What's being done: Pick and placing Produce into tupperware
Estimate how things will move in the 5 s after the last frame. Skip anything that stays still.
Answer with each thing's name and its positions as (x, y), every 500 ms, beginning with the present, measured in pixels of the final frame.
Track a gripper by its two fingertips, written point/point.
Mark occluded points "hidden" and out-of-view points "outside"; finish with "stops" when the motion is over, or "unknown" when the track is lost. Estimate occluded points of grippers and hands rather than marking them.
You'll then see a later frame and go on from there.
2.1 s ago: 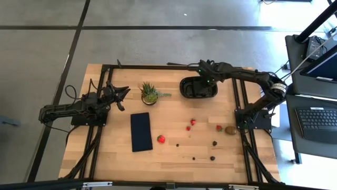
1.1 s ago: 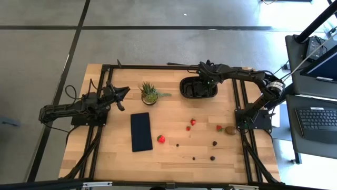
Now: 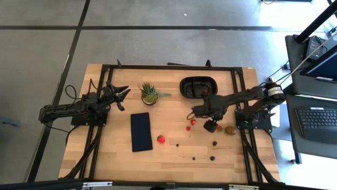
robot's right gripper: (216, 125)/(221, 117) (217, 131)/(222, 123) (215, 133)/(219, 126) (217, 133)/(221, 126) (218, 132)/(221, 127) (210, 127)/(212, 123) (196, 99)/(199, 96) (202, 89)/(205, 86) (199, 90)/(203, 87) stops

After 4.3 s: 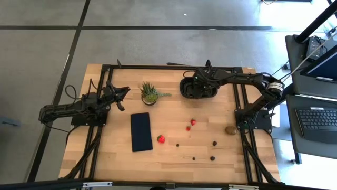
robot's right gripper: (199, 89)/(202, 87) (198, 89)/(202, 86) (197, 91)/(203, 86) (192, 99)/(195, 92) (206, 114)/(209, 106) (212, 125)/(216, 117) (211, 128)/(218, 116) (218, 127)/(225, 116) (223, 132)/(229, 119) (229, 136)/(234, 124) (230, 138)/(234, 126)

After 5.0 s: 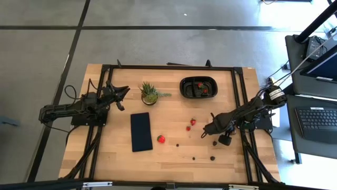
brown kiwi: (231, 130) hidden hidden hidden hidden hidden hidden (204, 88) (204, 89) (204, 90) hidden
robot's right gripper: (230, 138)/(234, 126) (230, 136)/(233, 128) (220, 135)/(224, 127) (202, 110)/(208, 104) (198, 87)/(205, 83) (200, 89)/(207, 85) (199, 89)/(205, 85) (199, 89)/(205, 84) (198, 89)/(206, 84) (193, 85)/(200, 80) (187, 101)/(192, 94)

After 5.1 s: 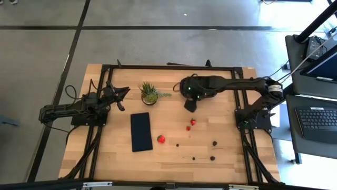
robot's right gripper: (187, 105)/(191, 97) (190, 120)/(189, 110) (191, 123)/(190, 113) (193, 126)/(192, 116) (194, 127)/(192, 118) (194, 126)/(192, 120) (196, 123)/(196, 118) (197, 105)/(198, 100) (199, 89)/(202, 85) (199, 88)/(202, 84) (196, 90)/(200, 86)

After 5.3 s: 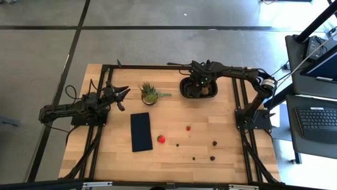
robot's right gripper: (196, 91)/(201, 85) (192, 97)/(196, 89) (186, 113)/(187, 104) (186, 127)/(186, 118) (188, 133)/(188, 124) (189, 132)/(188, 126) (189, 129)/(189, 125) (189, 105)/(189, 102) (198, 88)/(199, 85) (199, 85)/(201, 82) (199, 85)/(202, 82)

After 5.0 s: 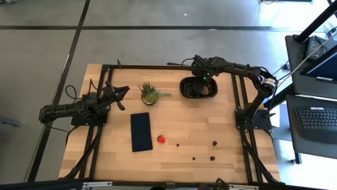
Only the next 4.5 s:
robot's right gripper: (199, 85)/(202, 82) (199, 86)/(203, 81) (204, 94)/(207, 88) (209, 114)/(215, 109) (212, 138)/(218, 133) (211, 142)/(217, 138) (211, 144)/(217, 140) (212, 146)/(218, 142) stops

